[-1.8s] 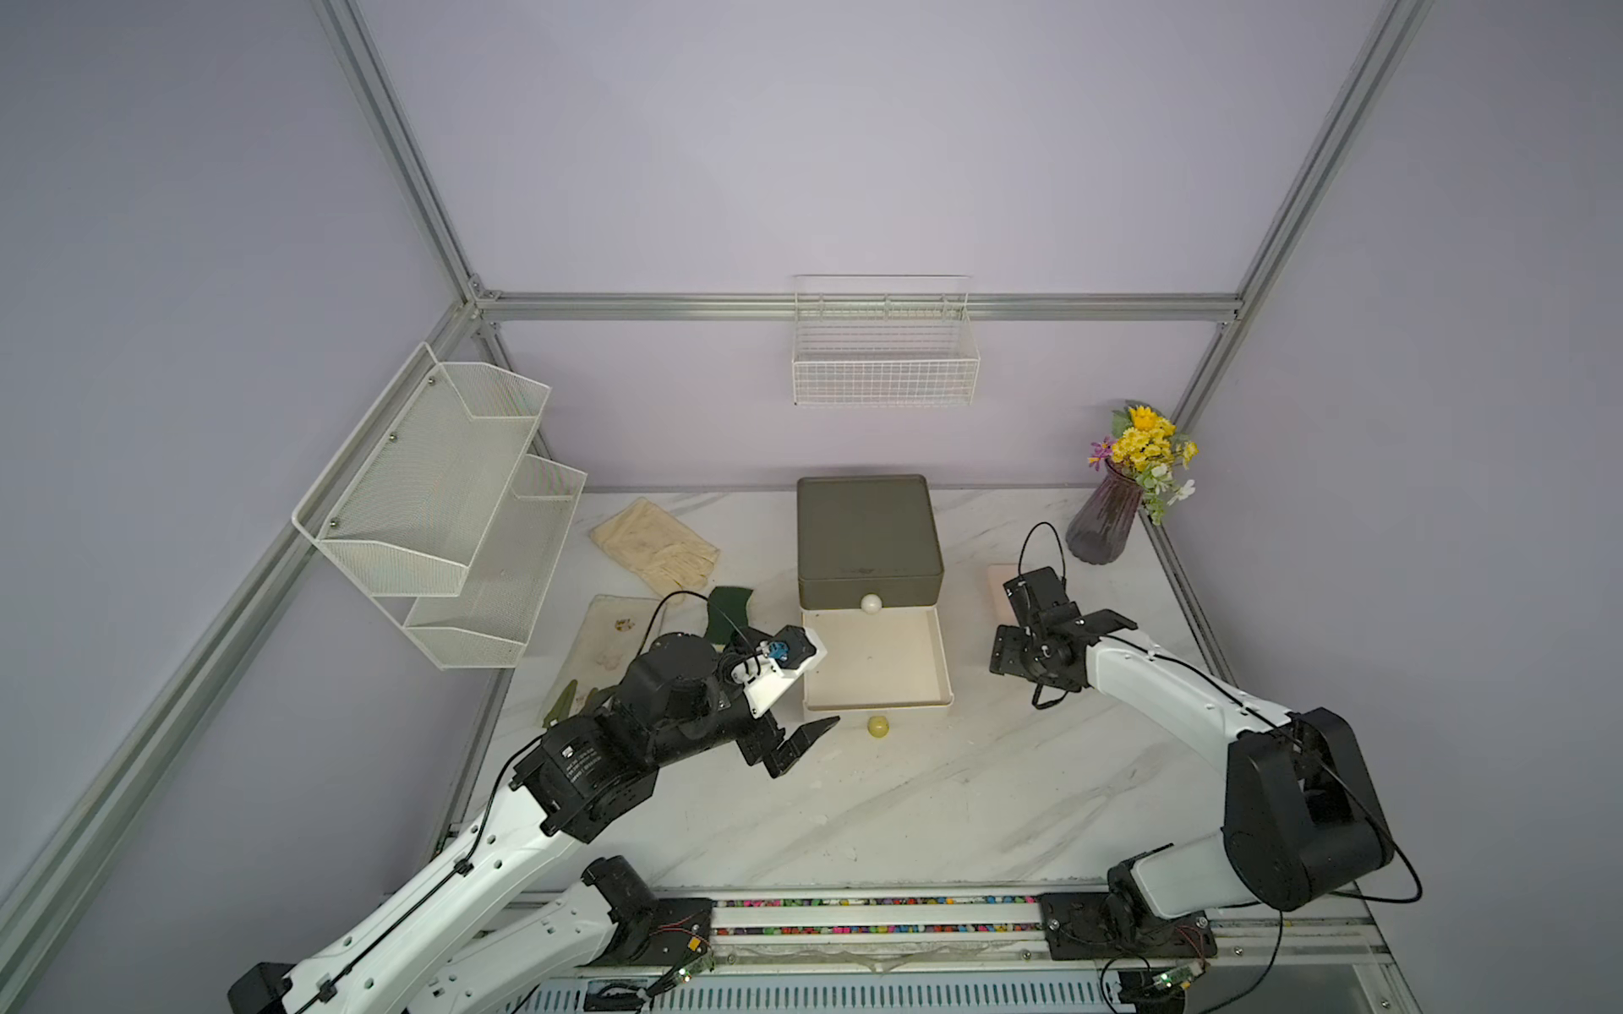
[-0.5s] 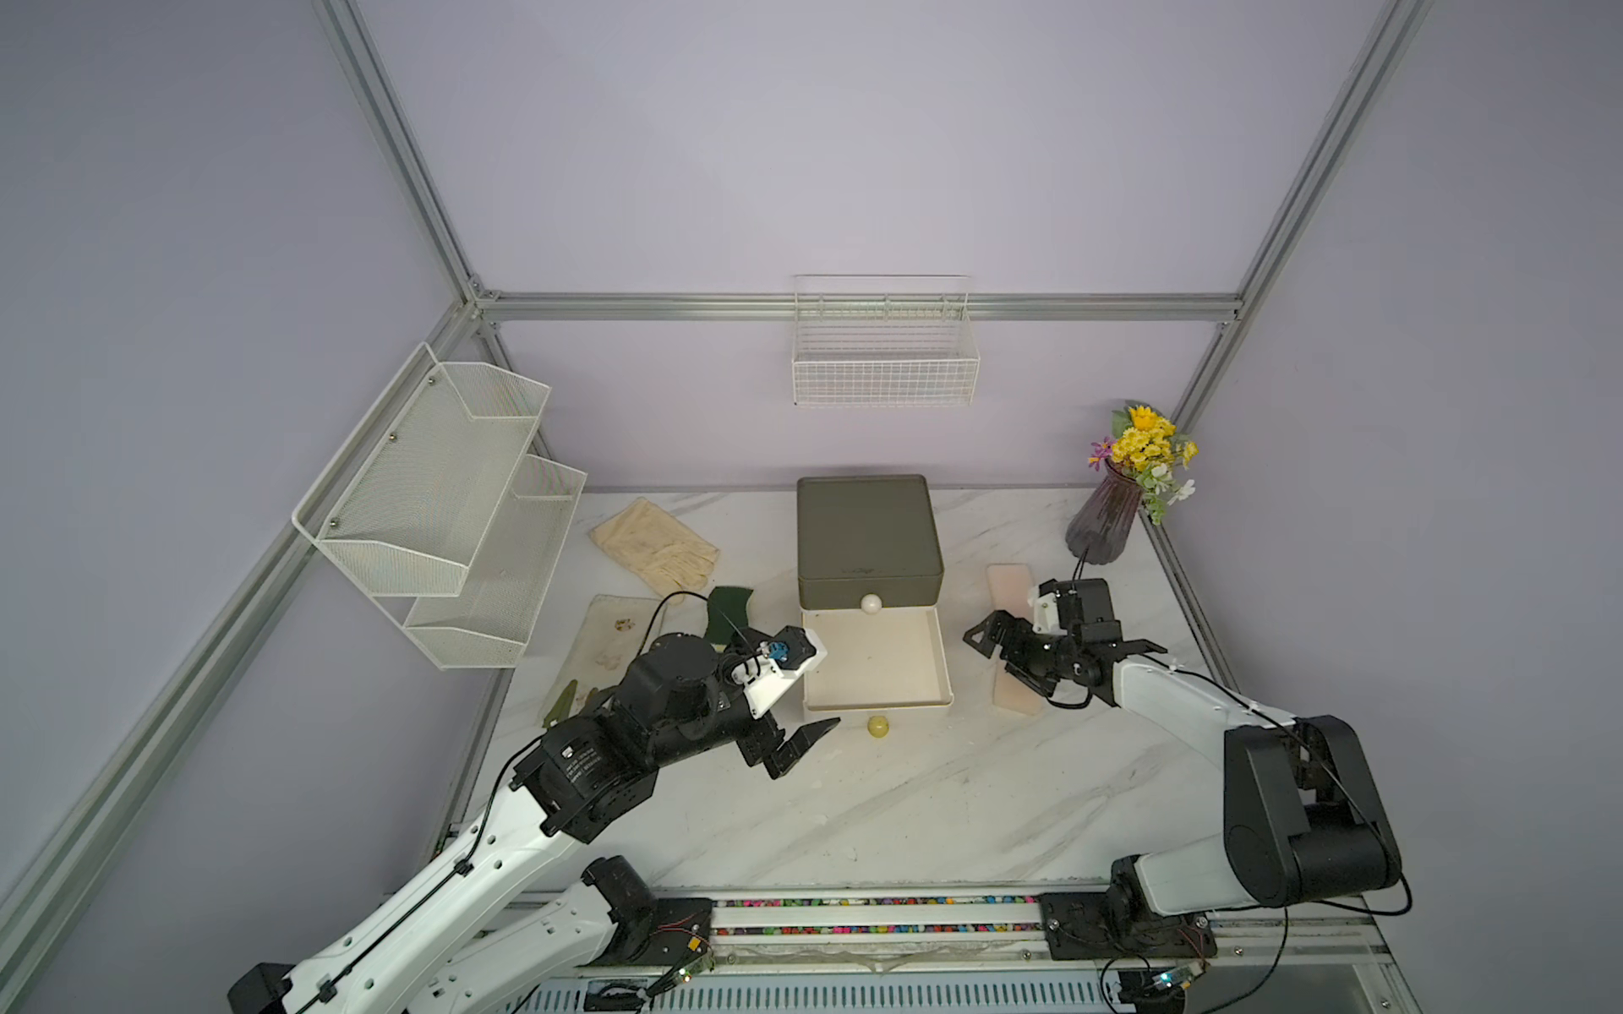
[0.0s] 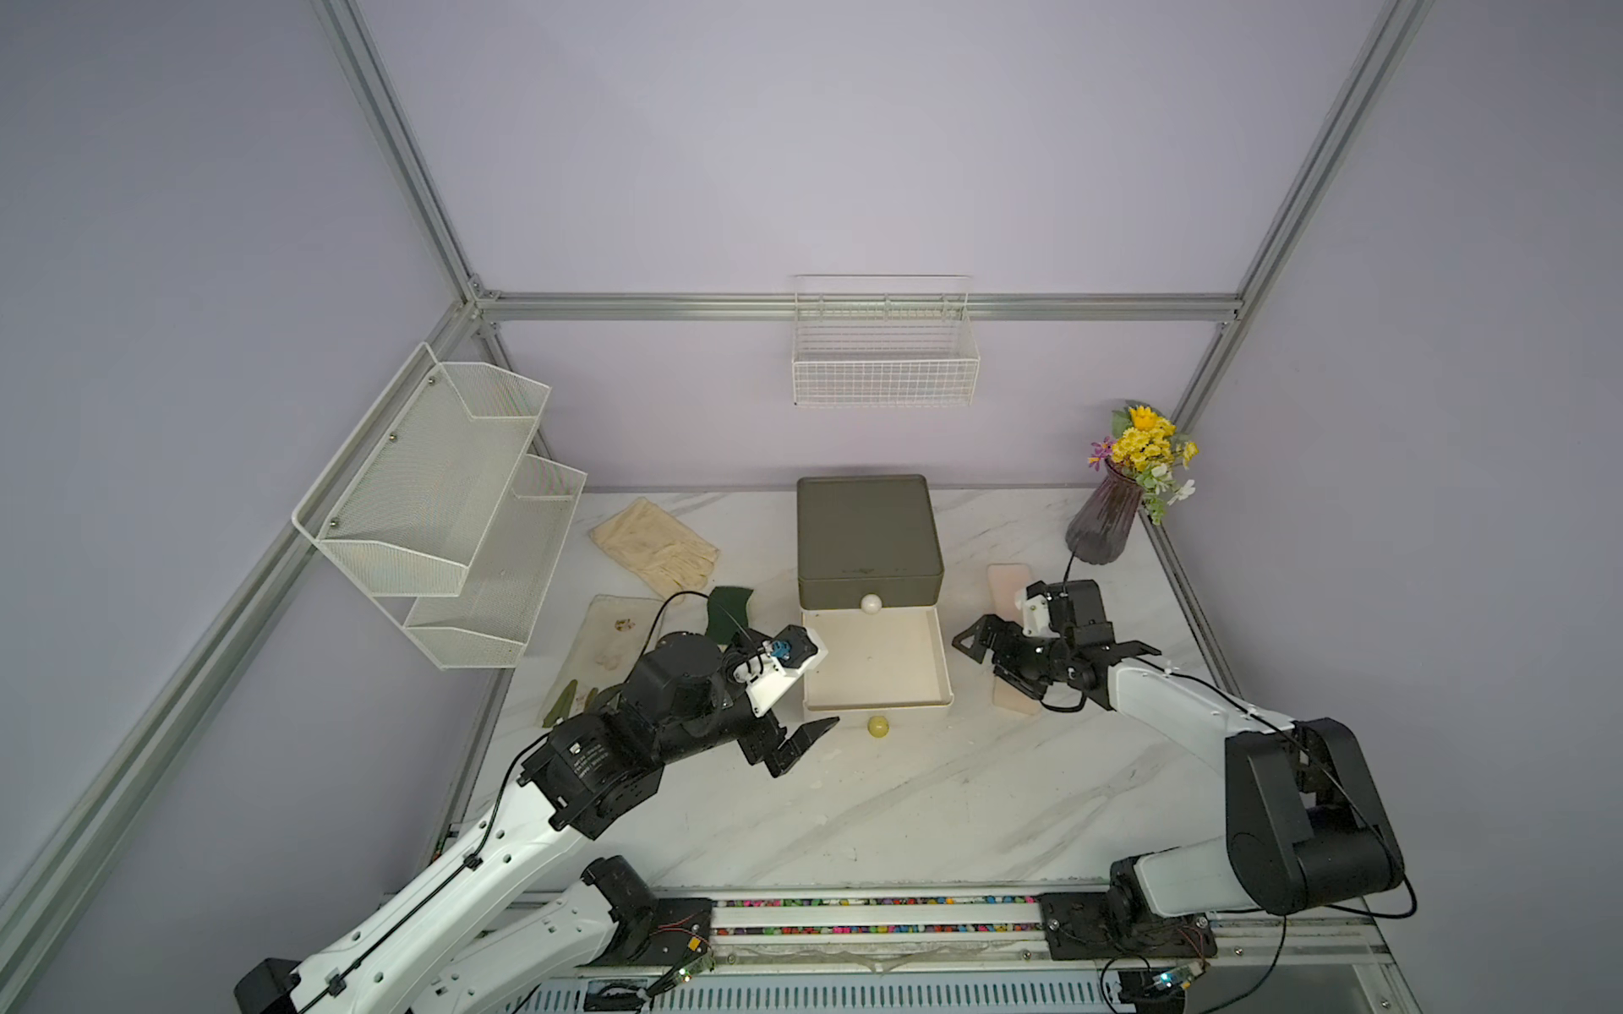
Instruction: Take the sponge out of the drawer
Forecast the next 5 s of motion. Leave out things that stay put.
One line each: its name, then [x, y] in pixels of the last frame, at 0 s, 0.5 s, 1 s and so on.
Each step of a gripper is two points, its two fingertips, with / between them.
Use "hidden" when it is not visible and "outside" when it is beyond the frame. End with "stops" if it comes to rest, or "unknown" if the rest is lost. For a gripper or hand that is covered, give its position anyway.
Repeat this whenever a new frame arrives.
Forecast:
robot's left gripper: [794, 650]/[837, 719] [794, 649]/[836, 719] [793, 649]/[836, 718] [794, 650]/[837, 719] [794, 650]/[836, 719] [794, 650]/[836, 719] [794, 650]/[837, 719] [790, 648]/[835, 713] [768, 640]/[821, 696] [727, 622]/[789, 667] [709, 615]/[776, 653]
robot's right gripper: [954, 642]/[994, 670] [961, 658]/[1009, 682] [973, 658]/[1024, 683] [1064, 597]/[1112, 636] [1053, 623]/[1094, 662] [1036, 624]/[1071, 662] [1021, 628]/[1053, 665] [1016, 562]/[1055, 587] [912, 632]/[960, 643] [823, 776]/[882, 774] [854, 762]/[907, 765]

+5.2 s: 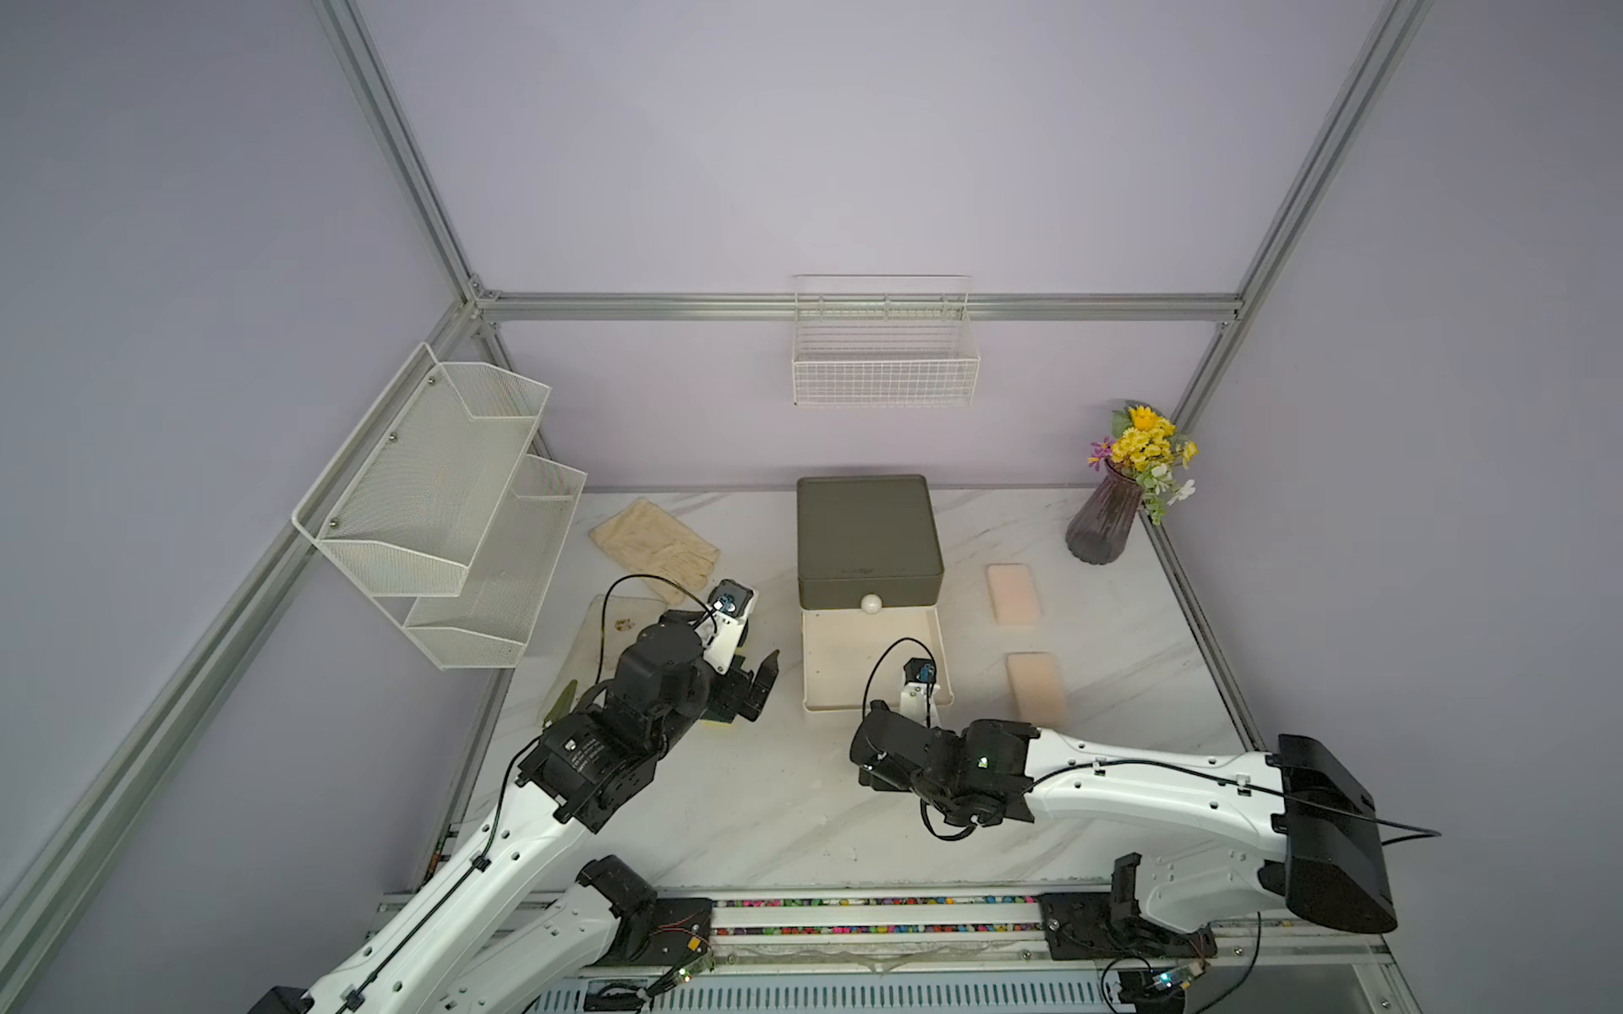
white drawer: [875, 659] [875, 659] [873, 657] [870, 638] [871, 622] [872, 607] [872, 596] [869, 585] [862, 570] stops
robot's left gripper: [710, 616]/[777, 654] [711, 616]/[777, 654] [713, 617]/[779, 655] [712, 617]/[779, 655] [713, 616]/[779, 655] [713, 616]/[779, 655] [713, 616]/[779, 655] [714, 616]/[779, 655] [714, 616]/[779, 655] [713, 616]/[779, 654] [744, 625]/[812, 648]
robot's right gripper: [863, 744]/[915, 747] [863, 732]/[902, 732] [868, 721]/[890, 721] [861, 690]/[883, 691] [859, 645]/[879, 646] [857, 634]/[878, 635] [872, 630]/[891, 631] [868, 620]/[887, 621] [855, 605]/[874, 607] [852, 611]/[888, 615] [873, 574]/[922, 581]

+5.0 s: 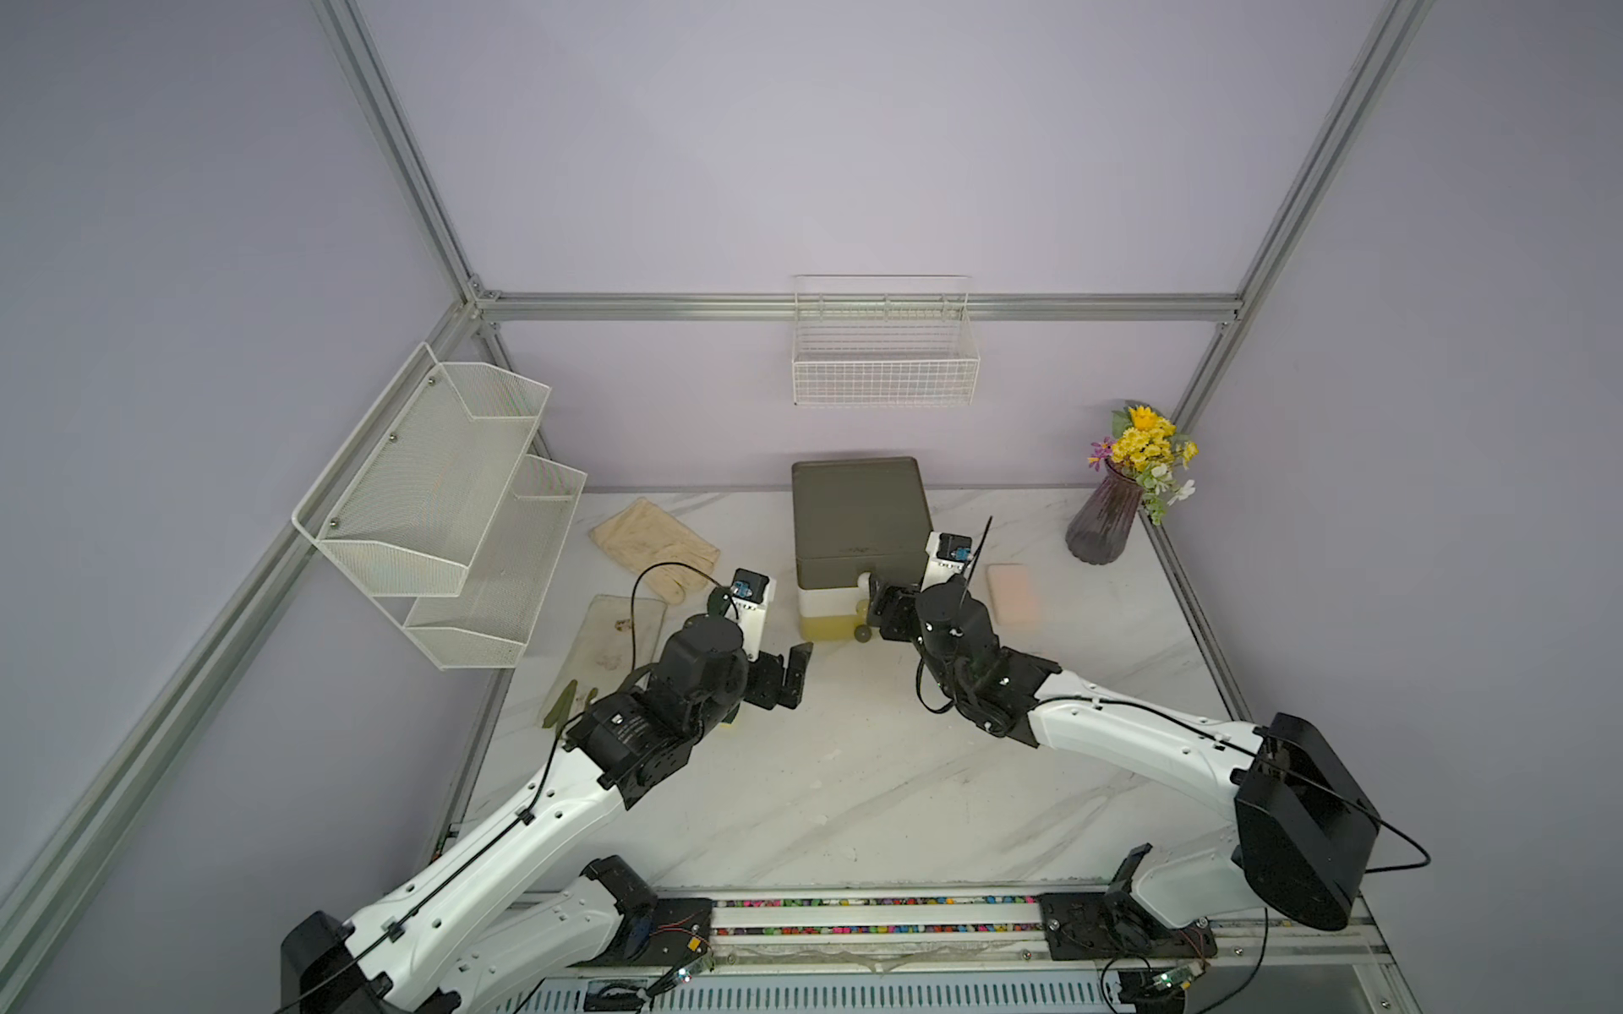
robot's left gripper: [744, 625]/[812, 648] [822, 657]/[885, 676] [847, 645]/[896, 653] [854, 638]/[897, 643] [848, 635]/[884, 639] [856, 637]/[872, 639] [865, 649]/[871, 650] [849, 647]/[881, 652] [851, 627]/[883, 630] stops
robot's right gripper: [873, 574]/[922, 581] [941, 558]/[988, 571] [968, 568]/[1012, 583] [972, 573]/[1015, 588] [972, 576]/[1015, 590] [970, 577]/[1014, 590] [969, 580]/[1012, 592] stops

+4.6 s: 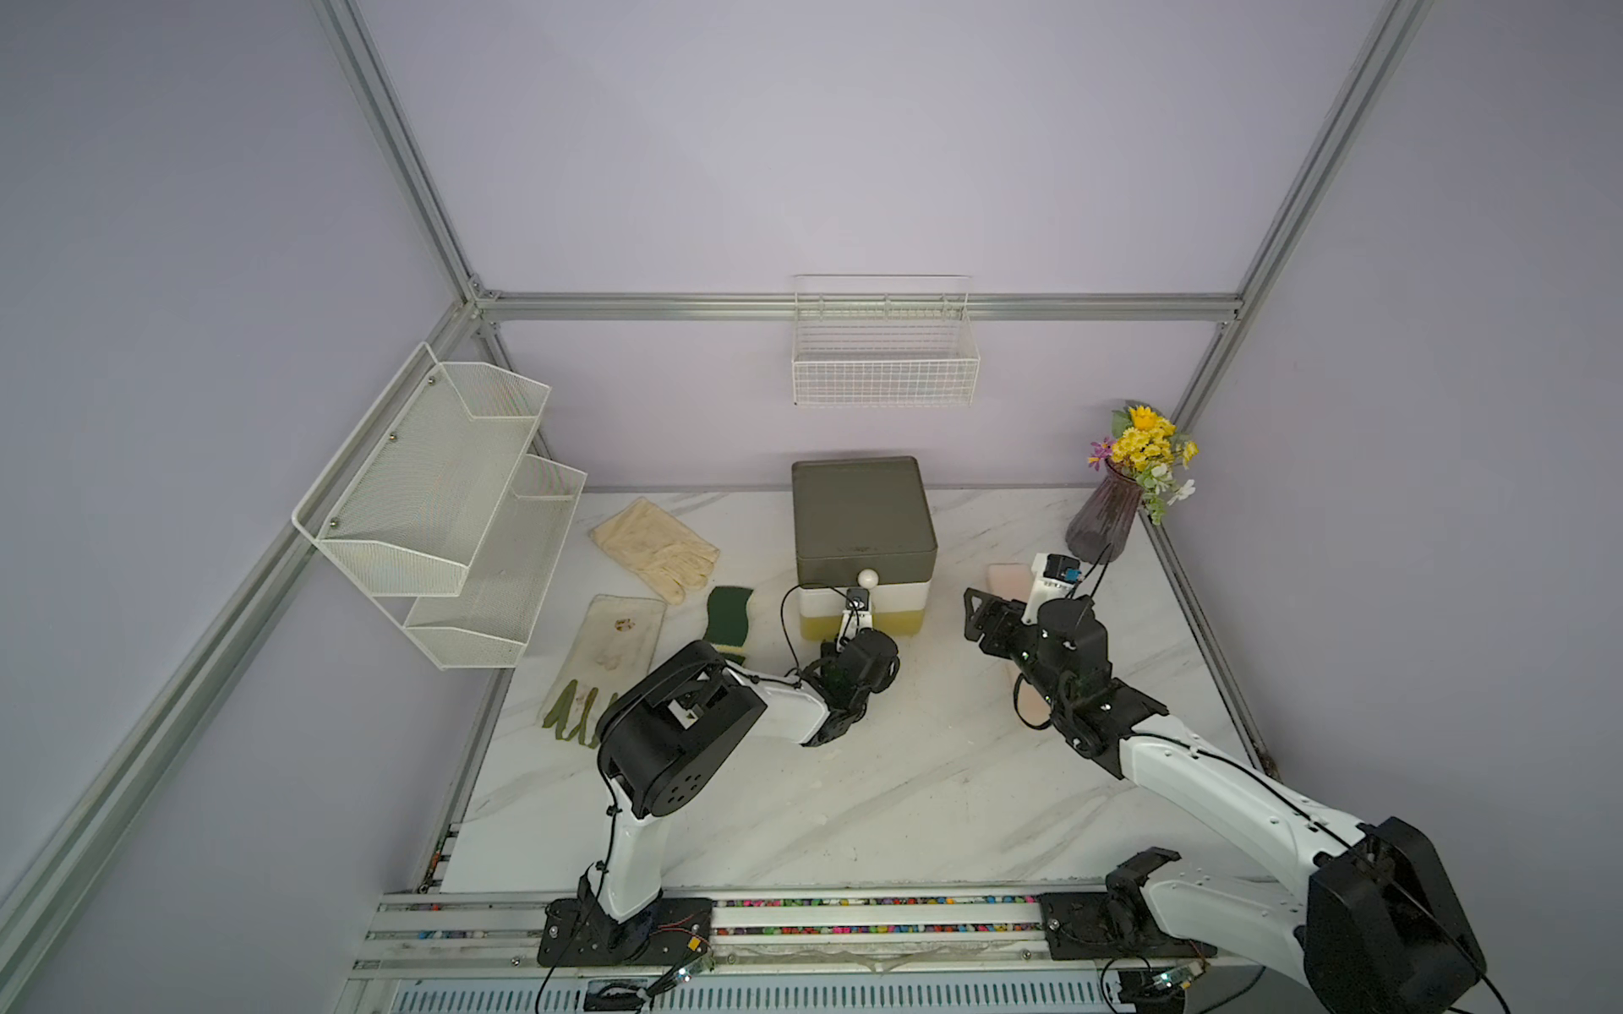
robot's left gripper: [856, 633]/[871, 635] [856, 635]/[872, 637] [857, 656]/[873, 657] [862, 679]/[871, 680] [825, 647]/[879, 649] [765, 632]/[820, 627] [761, 650]/[811, 641] stops
robot's right gripper: [969, 591]/[1012, 603] [969, 592]/[1012, 604] [969, 592]/[1012, 604] [969, 594]/[1012, 606] [959, 598]/[1003, 608] [932, 616]/[975, 624] [922, 616]/[957, 623] [912, 619]/[945, 627] [910, 621]/[938, 632] stops

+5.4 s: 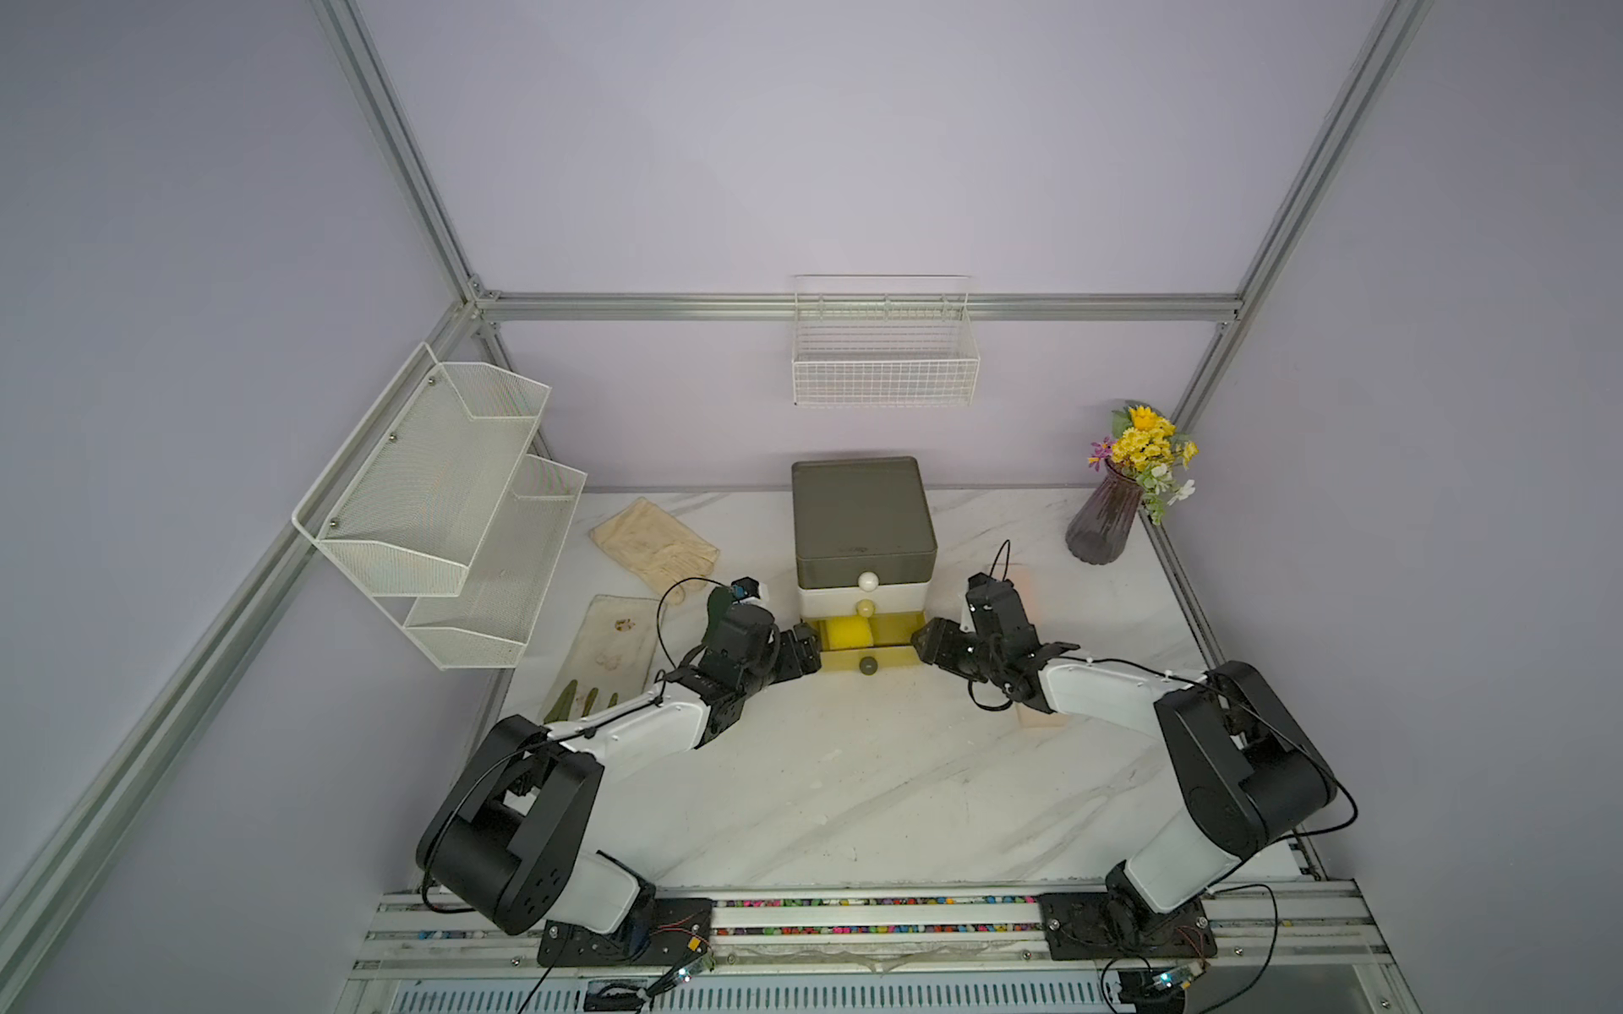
yellow drawer: [865, 626] [865, 637] [865, 649] stops
robot's left gripper: [771, 649]/[818, 636] [772, 650]/[820, 638] [771, 646]/[818, 634] [768, 649]/[816, 639] [770, 653]/[814, 644] [790, 666]/[822, 660] [806, 684]/[837, 680] [788, 664]/[828, 659] [720, 662]/[781, 650] [712, 627]/[777, 624] [715, 622]/[781, 636]
robot's right gripper: [913, 638]/[940, 649] [912, 651]/[939, 661] [915, 668]/[943, 678] [917, 682]/[945, 690] [913, 668]/[946, 676] [913, 632]/[947, 639] [912, 631]/[946, 638] [891, 632]/[931, 635] [833, 656]/[888, 650] stops

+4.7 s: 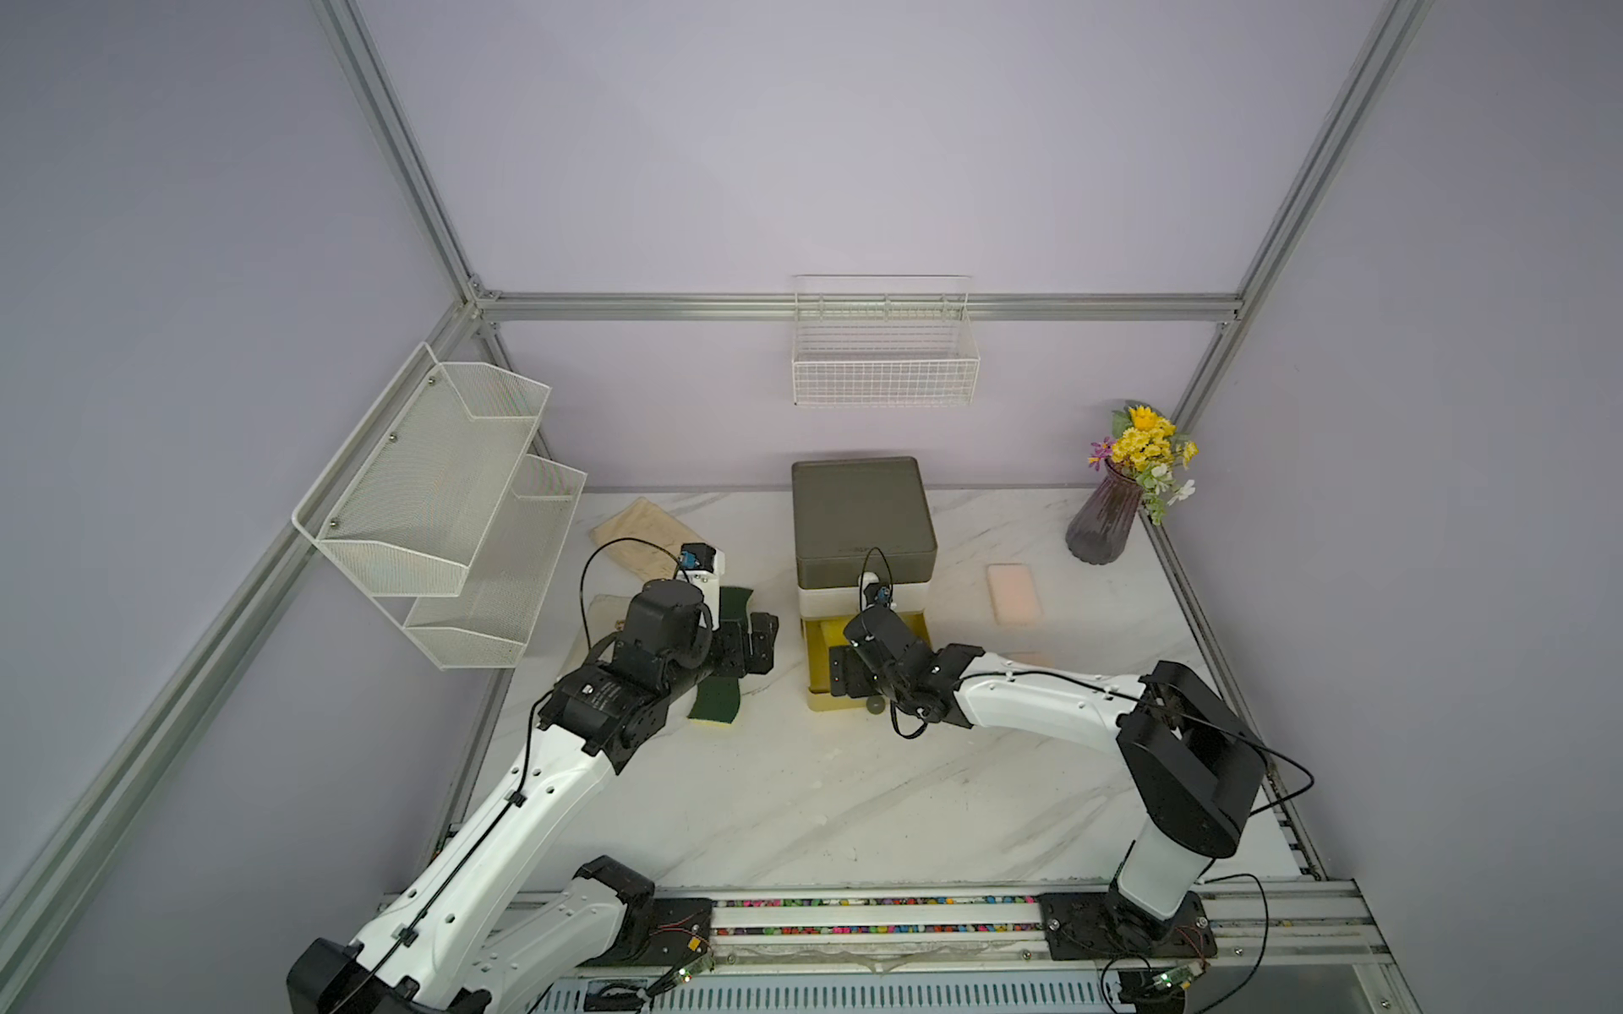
yellow sponge: [847, 649] [847, 649] [845, 649] [843, 648] [842, 646] [839, 644] [842, 657] [849, 621] [893, 578] [968, 541] [972, 565]
robot's right gripper: [831, 662]/[887, 656] [829, 663]/[884, 657] [829, 666]/[879, 660] [830, 664]/[872, 659] [831, 658]/[872, 652] [830, 655]/[870, 648] [837, 687]/[876, 676] [842, 647]/[879, 634] [879, 606]/[918, 598] [966, 556]/[1008, 556] [958, 586]/[996, 586]

